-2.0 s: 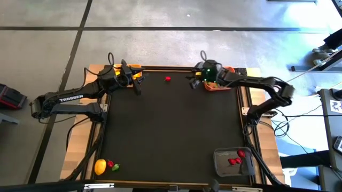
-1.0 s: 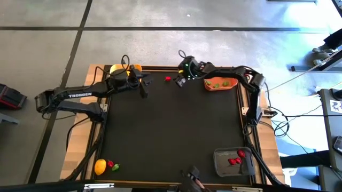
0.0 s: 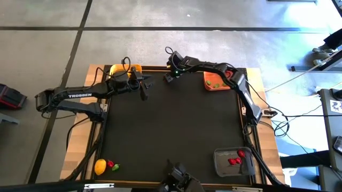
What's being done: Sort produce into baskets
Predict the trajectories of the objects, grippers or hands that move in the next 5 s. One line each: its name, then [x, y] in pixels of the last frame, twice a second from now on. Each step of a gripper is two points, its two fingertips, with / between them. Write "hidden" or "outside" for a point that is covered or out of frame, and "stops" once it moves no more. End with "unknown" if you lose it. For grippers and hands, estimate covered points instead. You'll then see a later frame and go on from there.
left gripper: [153, 84]/[152, 75] [154, 83]/[153, 76] [155, 83]/[153, 76] [156, 83]/[153, 76] [158, 83]/[155, 77] [161, 83]/[159, 77] [164, 83]/[162, 76] [167, 84]/[166, 77] [166, 84]/[166, 78] [167, 84]/[167, 79] [170, 82]/[169, 78]
right gripper: [165, 77]/[170, 81] [164, 79]/[169, 82] [164, 80]/[167, 83] [165, 81]/[169, 83] [176, 80]/[181, 84] [185, 82]/[191, 86] [193, 84]/[200, 89] [193, 84]/[200, 89] [194, 85]/[201, 89] [194, 85]/[201, 90] [198, 92]/[205, 96]

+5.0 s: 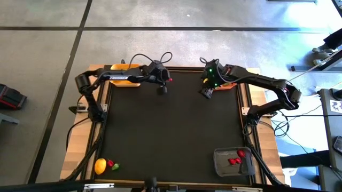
red pepper: [169, 80] [169, 84] [175, 95] [177, 104] [177, 105] [177, 105] [179, 105] [187, 109] [206, 123] [217, 138] [224, 151]
left gripper: [170, 82]/[169, 78] [169, 86]/[169, 82] [174, 98]/[174, 93] [176, 106]/[176, 101] [176, 108]/[176, 103] [176, 108]/[177, 103] [175, 108]/[176, 102] [171, 110]/[173, 102] stops
right gripper: [198, 92]/[205, 96] [197, 101]/[198, 109] [195, 113]/[194, 122] [188, 106]/[185, 114] [180, 103]/[178, 111] [178, 103]/[177, 109] [179, 104]/[178, 108] [188, 108]/[187, 112] [206, 122]/[207, 125] [216, 136]/[218, 139] [223, 150]/[226, 153]

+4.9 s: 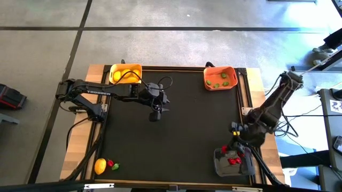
red pepper: [224, 149] [224, 159] [228, 156] hidden [229, 156] stops
left gripper: [169, 110]/[170, 102] [170, 110]/[170, 102] [170, 110]/[170, 102] [169, 111]/[169, 103] [160, 117]/[162, 109] [143, 129]/[149, 123] [126, 142]/[135, 137] [118, 154]/[126, 151] [113, 166]/[119, 165] [117, 162]/[122, 161] [127, 151]/[131, 149]
right gripper: [223, 148]/[226, 150] [223, 157]/[226, 161] [222, 155]/[227, 163] [218, 150]/[222, 158] [212, 127]/[210, 135] [211, 121]/[207, 129] [209, 115]/[205, 123] [208, 114]/[204, 122] [208, 115]/[204, 122] [208, 116]/[204, 124] [204, 117]/[201, 127]

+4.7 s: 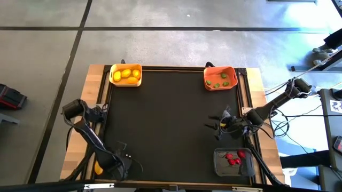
green pepper: hidden hidden hidden [163, 114] [171, 108] [176, 108] [177, 110] [177, 110] [179, 107] [198, 89] [213, 76]
left gripper: [119, 161]/[123, 159] [133, 145]/[136, 143] [147, 129]/[149, 126] [163, 116]/[163, 112] [170, 110]/[171, 106] [174, 110]/[175, 106] [175, 112]/[176, 107] [175, 112]/[176, 107] [168, 114]/[173, 105] [162, 113]/[164, 104] [161, 113]/[161, 104]
right gripper: [208, 117]/[204, 125] [202, 117]/[198, 128] [195, 117]/[192, 129] [186, 111]/[184, 122] [183, 105]/[180, 115] [179, 104]/[177, 114] [177, 107]/[175, 113] [177, 108]/[176, 112] [180, 105]/[178, 109] [199, 87]/[197, 91] [214, 75]/[211, 78]

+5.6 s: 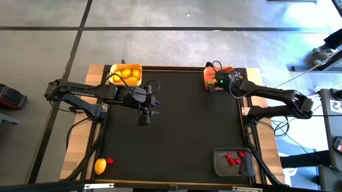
left gripper: [161, 113]/[161, 104] [161, 113]/[161, 104] [155, 114]/[158, 106] [142, 118]/[149, 112] [128, 133]/[137, 128] [117, 146]/[127, 142] [111, 154]/[122, 151] [107, 160]/[117, 157] [106, 162]/[113, 160] [107, 162]/[111, 160] [114, 158]/[118, 156]
right gripper: [215, 78]/[212, 81] [213, 77]/[210, 85] [209, 82]/[205, 90] [202, 91]/[197, 99] stops

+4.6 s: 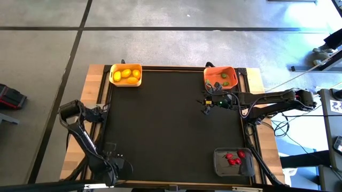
red pepper: hidden hidden [134, 133] [141, 116] [158, 109] [165, 107] [169, 107] [169, 108] [169, 109] [182, 117] [195, 129]
left gripper: [107, 162]/[111, 160] [115, 157]/[119, 155] [130, 140]/[131, 136] [141, 118]/[140, 114] [157, 110]/[157, 106] [165, 109]/[165, 105] [168, 110]/[168, 105] [168, 110]/[168, 106] [166, 114]/[168, 105] [162, 114]/[163, 106] [161, 114]/[160, 106]
right gripper: [201, 92]/[196, 100] [201, 92]/[196, 100] [200, 93]/[195, 102] [193, 94]/[189, 103] [181, 98]/[179, 108] [174, 102]/[172, 111] [169, 105]/[168, 113] [168, 107]/[168, 111] [168, 108]/[168, 111] [181, 115]/[182, 119] [194, 127]/[196, 131]

